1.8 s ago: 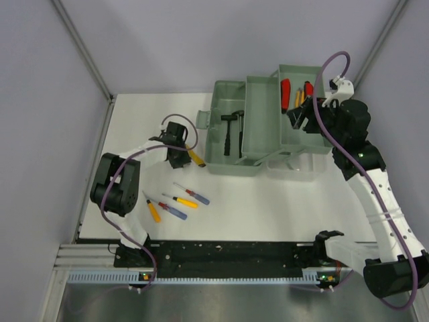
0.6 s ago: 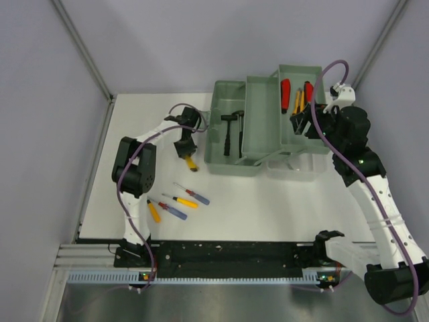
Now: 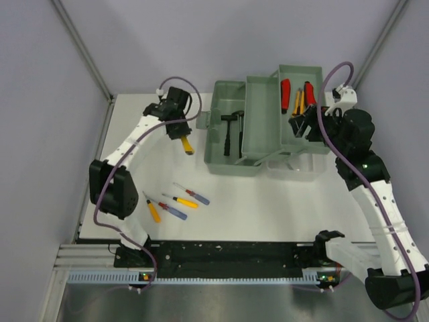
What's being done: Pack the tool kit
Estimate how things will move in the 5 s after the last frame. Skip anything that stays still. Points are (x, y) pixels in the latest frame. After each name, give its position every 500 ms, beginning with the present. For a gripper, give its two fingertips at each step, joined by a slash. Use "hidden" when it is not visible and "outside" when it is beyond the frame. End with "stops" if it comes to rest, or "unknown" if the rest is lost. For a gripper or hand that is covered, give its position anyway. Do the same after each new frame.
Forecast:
yellow utility knife: (186, 143) (238, 108) (248, 110) (252, 114) (271, 115) (304, 115) hidden hidden hidden hidden (312, 131)
robot's left gripper: (180, 137)/(185, 135) (234, 101)/(239, 100) (250, 106)/(255, 105) (250, 111)/(254, 109) (238, 112)/(250, 109) (207, 121)/(221, 119) (207, 131)/(222, 129) (203, 131)/(217, 129) (171, 164)/(194, 158) (167, 194)/(181, 187) (170, 198)/(181, 191)
robot's right gripper: (292, 119)/(308, 119) (297, 120)/(313, 120) (263, 131)/(275, 125) (249, 126)/(252, 125) (256, 120)/(256, 120) (300, 116)/(301, 116) (305, 133)/(306, 133) (302, 130)/(316, 136) (294, 114)/(311, 117) (246, 137)/(259, 132) (226, 158)/(238, 149)

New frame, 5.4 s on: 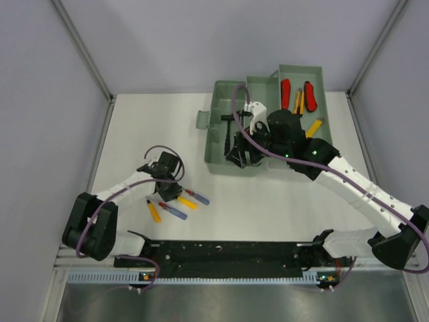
small yellow screwdriver: (180, 200) (176, 198) (189, 173) (202, 148) hidden hidden (255, 131) (255, 131) (255, 131) hidden hidden
blue and red screwdriver: (168, 209) (168, 209) (168, 209) (168, 209) (168, 209) (168, 209) (168, 209) (168, 209) (175, 201) (191, 162) (202, 145)
robot's left gripper: (173, 198)/(178, 194) (172, 191)/(172, 191) (191, 149)/(191, 149) (202, 141)/(202, 141) (169, 156)/(189, 147) (158, 167)/(179, 158) (154, 193)/(173, 183) (162, 209)/(175, 202) (172, 202)/(173, 202) (189, 163)/(191, 162) (205, 146)/(206, 146)
robot's right gripper: (227, 157)/(239, 147) (226, 156)/(239, 146) (211, 173)/(223, 158) (197, 170)/(199, 167) (225, 146)/(229, 146) (254, 135)/(258, 135) (251, 135)/(260, 135) (256, 122)/(267, 122) (251, 129)/(268, 127) (223, 163)/(233, 151) (205, 177)/(213, 167)

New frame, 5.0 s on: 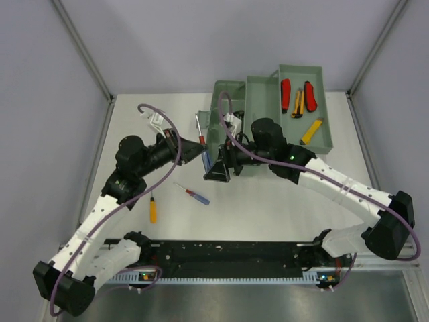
blue and red screwdriver: (203, 144) (204, 136) (243, 115) (260, 105) (264, 106) hidden (269, 112) (266, 112) stops
orange-yellow screwdriver: (153, 206) (153, 206) (153, 206) (153, 206) (153, 206) (155, 204) (161, 199) (166, 185) (183, 164) (194, 154) (198, 150)
robot's left gripper: (205, 145)/(207, 145) (201, 144)/(208, 145) (177, 149)/(193, 149) (154, 163)/(173, 156) (135, 183)/(156, 171) (144, 202)/(158, 194) (155, 194)/(156, 193) (161, 186)/(161, 186) (185, 145)/(185, 145) (196, 141)/(196, 141) (195, 140)/(199, 141)
robot's right gripper: (204, 177)/(212, 167) (206, 166)/(208, 164) (250, 131)/(254, 130) (263, 123)/(267, 122) (265, 125)/(271, 123) (264, 116)/(274, 115) (263, 108)/(274, 107) (254, 123)/(272, 121) (225, 162)/(234, 147) (198, 178)/(203, 163) (194, 167)/(194, 167)

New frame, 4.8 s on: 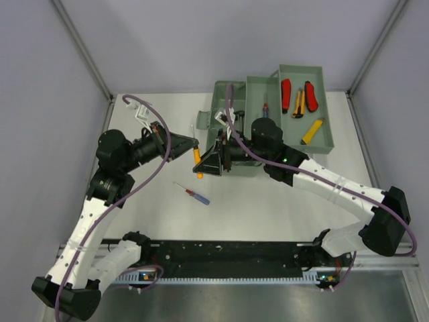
orange-yellow screwdriver: (196, 152) (202, 146) (235, 123) hidden hidden (251, 111) stops
blue and red screwdriver: (192, 193) (192, 193) (192, 193) (192, 193) (192, 193) (192, 193) (192, 193) (193, 192) (192, 189) (190, 172) (190, 161)
robot's left gripper: (197, 140)/(197, 140) (189, 142)/(200, 146) (165, 147)/(186, 148) (166, 149)/(187, 151) (167, 152)/(188, 151) (183, 180)/(195, 174) (186, 191)/(197, 185) (185, 193)/(193, 188) (191, 187)/(191, 187) (185, 158)/(185, 158) (190, 154)/(190, 154)
robot's right gripper: (193, 169)/(195, 164) (197, 162)/(198, 161) (239, 129)/(241, 129) (253, 115)/(255, 115) (253, 117)/(261, 117) (259, 115)/(268, 115) (260, 125)/(269, 125) (259, 127)/(268, 127) (260, 128)/(269, 128) (236, 148)/(249, 139) (195, 187)/(205, 173)

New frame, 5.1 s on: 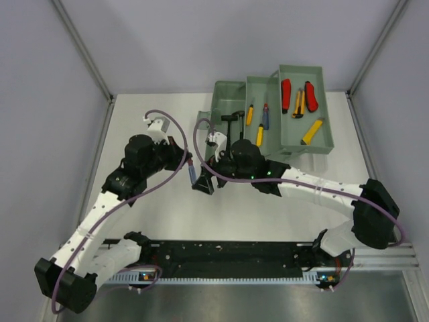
blue and red screwdriver: (190, 161) (196, 156) (208, 148) (253, 120) hidden (257, 131) stops
robot's left gripper: (190, 154)/(190, 154) (192, 153)/(192, 153) (178, 149)/(194, 150) (174, 149)/(192, 149) (175, 150)/(193, 150) (177, 152)/(194, 151) (182, 154)/(198, 153) (187, 161)/(203, 158) (193, 164)/(208, 160) (200, 160)/(212, 156) (207, 163)/(213, 160)
robot's right gripper: (193, 186)/(204, 173) (192, 173)/(194, 171) (210, 158)/(211, 157) (258, 131)/(259, 131) (253, 140)/(262, 140) (257, 130)/(270, 130) (324, 112)/(339, 119) (335, 148)/(343, 157) (331, 148)/(336, 153) (325, 151)/(329, 154) (328, 152)/(328, 152)

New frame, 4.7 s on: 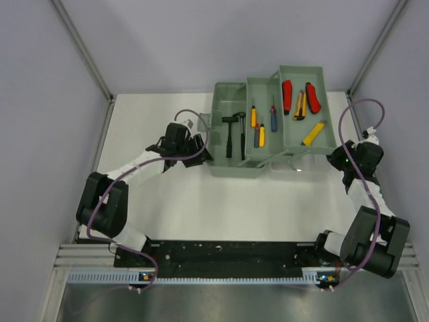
yellow utility knife: (314, 134) (312, 134) (312, 134) (311, 134) (306, 131) (297, 126) (289, 123) (282, 122) (276, 123) (272, 123) hidden
small yellow screwdriver: (261, 132) (260, 132) (260, 132) (260, 132) (258, 130) (255, 127) (253, 126) (251, 125) hidden hidden hidden
orange-yellow screwdriver: (253, 113) (253, 113) (253, 113) (252, 113) (252, 110) (248, 108) (245, 107) (243, 107) (241, 108) (239, 108) (236, 109)
blue and red screwdriver: (257, 131) (256, 131) (255, 131) (255, 131) (254, 128) (250, 126) (248, 125) (246, 124) (244, 125) hidden hidden
green cantilever toolbox with clear lid: (269, 124) (268, 124) (267, 124) (267, 124) (267, 123) (268, 120) (267, 118) (265, 117) (265, 116) (261, 115) (257, 113)
robot's left gripper: (203, 162)/(212, 159) (208, 163)/(213, 161) (208, 163)/(213, 161) (208, 163)/(213, 161) (209, 161)/(214, 160) (211, 160)/(216, 159) (217, 160)/(221, 159) (220, 160)/(224, 158) (216, 165)/(228, 161) (203, 154)/(216, 149) (172, 161)/(183, 155)
robot's right gripper: (327, 152)/(328, 153) (327, 152)/(327, 152) (324, 152)/(327, 153) (323, 151)/(324, 151) (325, 146)/(325, 146) (329, 134)/(329, 134) (325, 115)/(325, 115) (312, 105)/(312, 105) (299, 101)/(299, 101) (283, 99)/(283, 99) (257, 102)/(258, 101)

